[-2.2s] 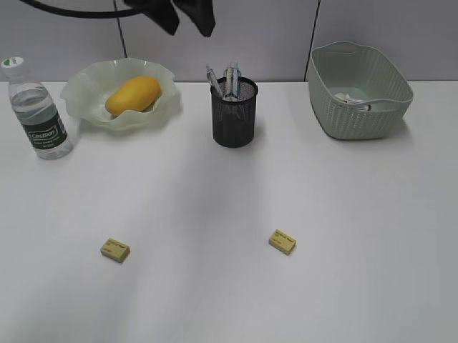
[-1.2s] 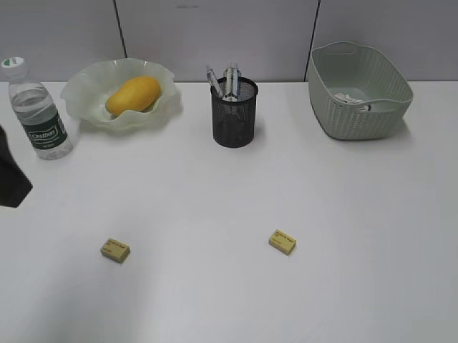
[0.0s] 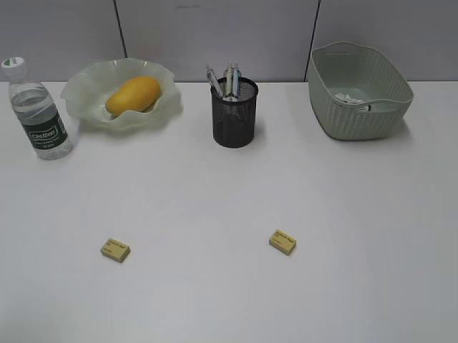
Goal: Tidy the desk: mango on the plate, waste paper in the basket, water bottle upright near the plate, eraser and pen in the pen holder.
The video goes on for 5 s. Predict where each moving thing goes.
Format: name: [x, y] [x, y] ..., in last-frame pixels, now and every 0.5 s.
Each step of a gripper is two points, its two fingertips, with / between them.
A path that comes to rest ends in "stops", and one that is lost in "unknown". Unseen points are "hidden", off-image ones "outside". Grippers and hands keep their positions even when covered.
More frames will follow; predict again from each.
yellow eraser: [283, 242] [283, 242] [283, 242] [283, 242] [283, 242] [283, 242] [284, 244] [278, 230] [259, 169] [240, 90] hidden
robot's right gripper: outside [453, 227]/outside [352, 193]/[382, 177] [324, 219]/[354, 206] [279, 233]/[308, 213] [273, 252]/[300, 232] [272, 264]/[295, 243] [272, 249]/[283, 240] [248, 171]/[259, 163] [233, 60]/[245, 55] [227, 84]/[237, 79]

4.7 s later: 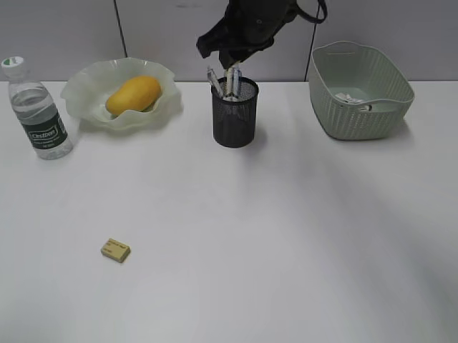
robot's left gripper: outside outside outside outside outside outside outside outside outside [22, 228]/[63, 247] [90, 232]/[126, 246]
robot's right gripper: [226, 63]/[238, 58] [225, 87]/[237, 82] [220, 85]/[247, 74] [239, 73]/[270, 62] [289, 76]/[327, 63] [399, 178]/[441, 155] outside outside stops

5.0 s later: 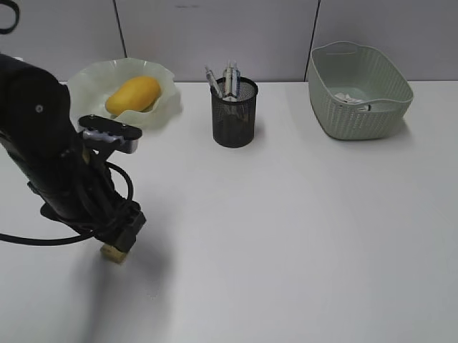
yellow eraser: [115, 250] [115, 250] [116, 250] hidden hidden hidden hidden hidden [241, 122] stops
robot's left gripper: [90, 232]/[126, 246] [101, 249]/[135, 262] [106, 252]/[125, 259] [136, 189]/[155, 194] [196, 50]/[214, 50] [216, 65]/[233, 62] [217, 68]/[236, 64] [214, 68]/[239, 62] [180, 58]/[210, 60] [82, 85]/[114, 95] [1, 145]/[21, 153]

